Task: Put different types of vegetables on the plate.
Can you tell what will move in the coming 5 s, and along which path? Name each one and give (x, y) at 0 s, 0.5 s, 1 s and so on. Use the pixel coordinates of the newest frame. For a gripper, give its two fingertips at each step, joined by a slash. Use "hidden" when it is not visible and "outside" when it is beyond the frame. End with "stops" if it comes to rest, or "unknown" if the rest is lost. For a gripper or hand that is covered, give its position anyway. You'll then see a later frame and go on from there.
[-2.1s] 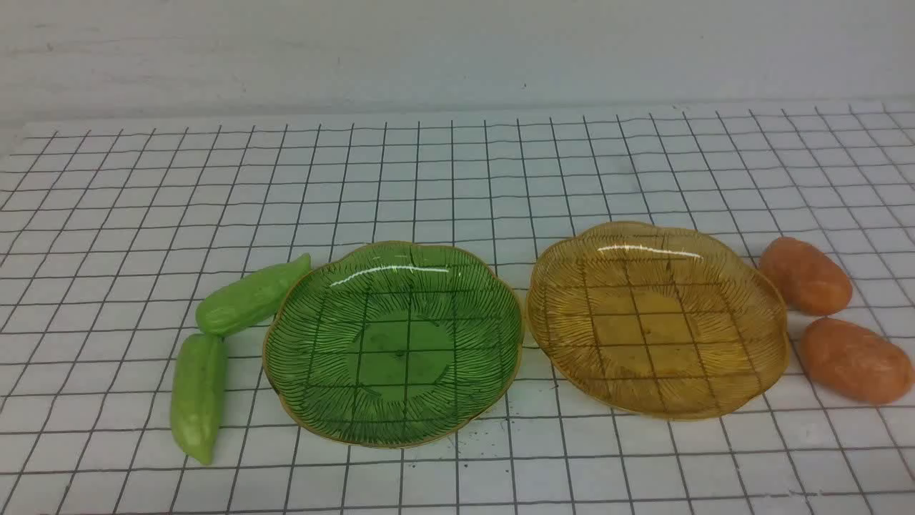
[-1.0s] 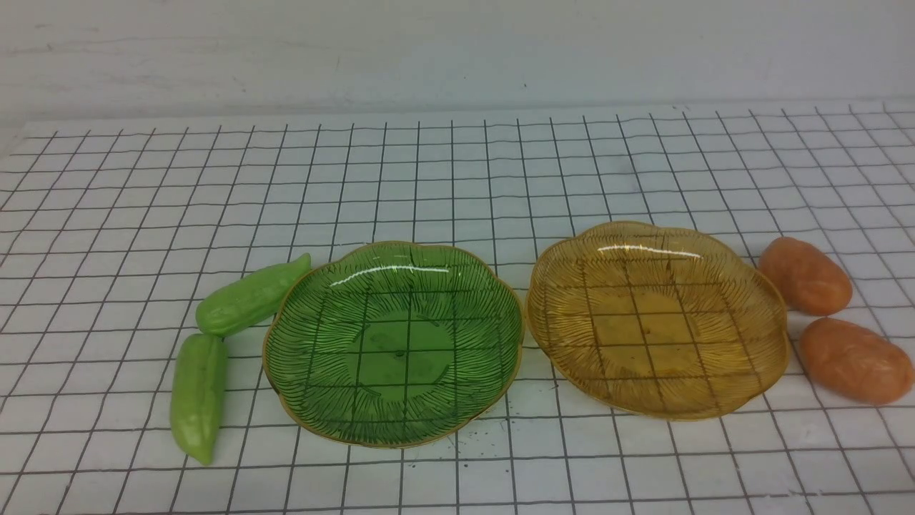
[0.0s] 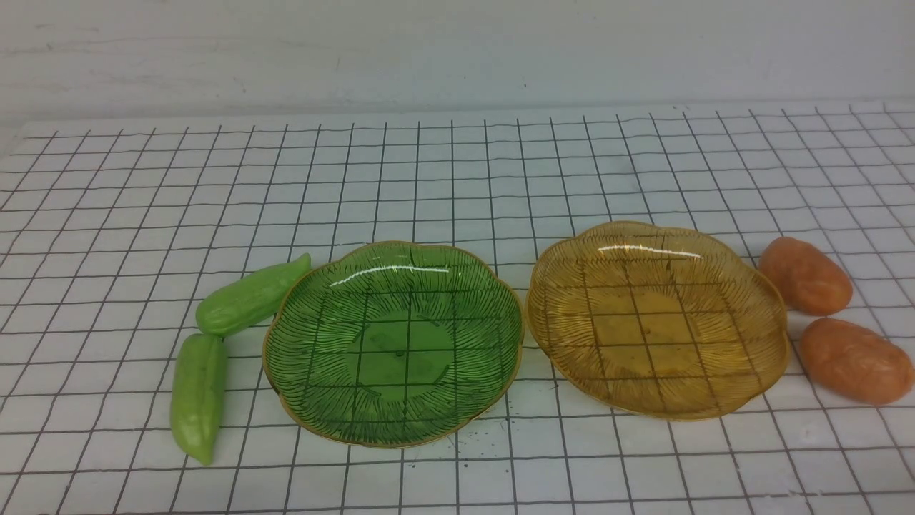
brown potato: (856, 360) (856, 360) (856, 360) (856, 360) (856, 360) (859, 362) (874, 345) (872, 290) (762, 287) (659, 285) (662, 287)
brown potato: (805, 276) (805, 276) (805, 276) (805, 276) (805, 276) (805, 276) (805, 276) (805, 276) (805, 276) (806, 273) (824, 234)
robot's left gripper: outside (119, 512)/(119, 511) (116, 470)/(116, 470) outside outside outside outside outside stops
robot's right gripper: outside outside outside (883, 344)/(884, 344) (853, 344)/(862, 344) (849, 347)/outside (841, 382)/(910, 366) (822, 253)/(901, 250) (663, 313)/(729, 302) (781, 219)/(861, 208) (777, 274)/(837, 271)

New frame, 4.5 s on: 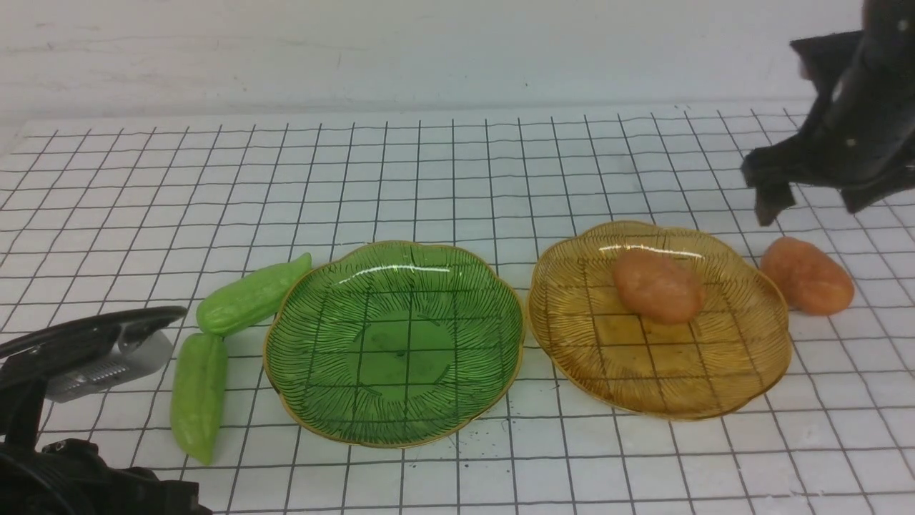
brown potato: (805, 276) (823, 237) (841, 197) (758, 286) (710, 339) (714, 339) (719, 339) stops
green gourd: (199, 396) (199, 396) (199, 396) (199, 396) (198, 395) (195, 392) (192, 389) (218, 377) (286, 351) (355, 326) (365, 319)
robot's left gripper: outside outside outside outside/(187, 514) (150, 483)/(184, 477) (124, 399)/(172, 384) (167, 420)/(208, 405) (161, 335)/(193, 324) (373, 332)/(408, 326) (270, 292)/(334, 284) (223, 294)/(274, 293)
robot's right gripper: (769, 218)/(849, 206) (778, 271)/(839, 268) (799, 189)/(861, 187) (678, 292)/(734, 285) (676, 283)/(752, 273) (782, 214)/(859, 210) (852, 384)/outside (853, 387)/outside (853, 386)/outside (846, 387)/outside (846, 388)/outside

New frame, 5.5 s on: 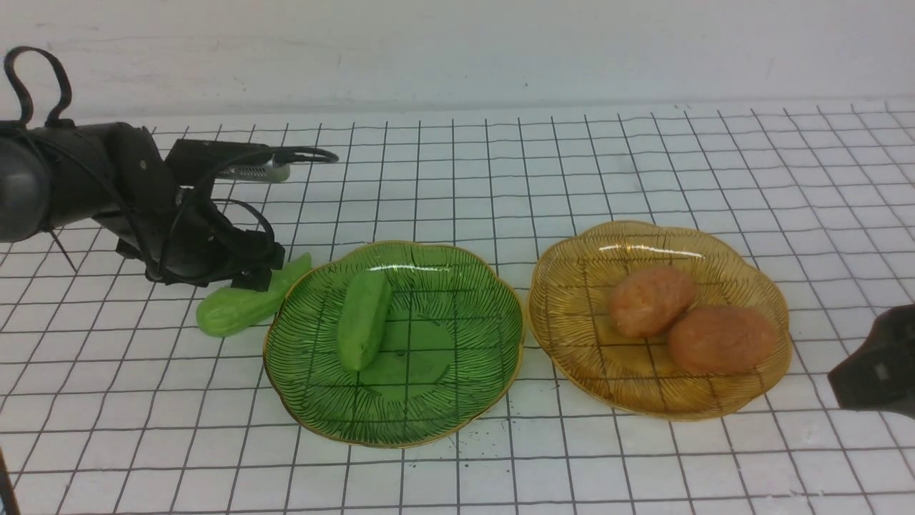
green gourd: (252, 298) (254, 298) (233, 240) (304, 288) (375, 336) (417, 365) stops
robot's left gripper: (217, 276)/(266, 281) (225, 294)/(264, 296) (209, 234)/(242, 234) (392, 301)/(422, 298) (397, 296)/(439, 293) (421, 273)/(422, 273) (428, 222)/(428, 222) (419, 152)/(419, 152) (392, 129)/(392, 129) (280, 69)/(280, 69) (75, 251)/(75, 251)
robot's right gripper: (846, 389)/outside (846, 389)/outside (845, 389)/outside (842, 379)/(914, 363) outside outside outside outside outside outside outside

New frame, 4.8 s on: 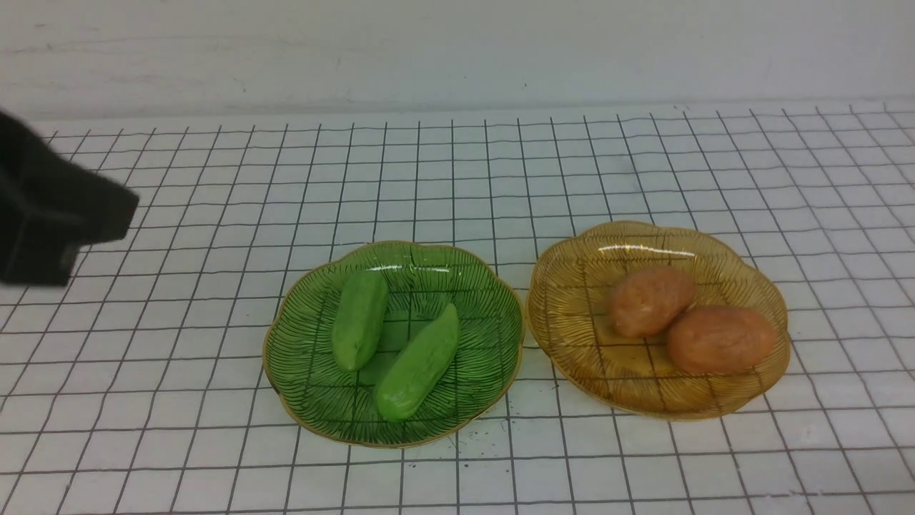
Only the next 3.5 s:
robot's left gripper: (122, 209)/(122, 209) (110, 351)/(110, 351) (171, 485)/(171, 485) outside outside outside stops

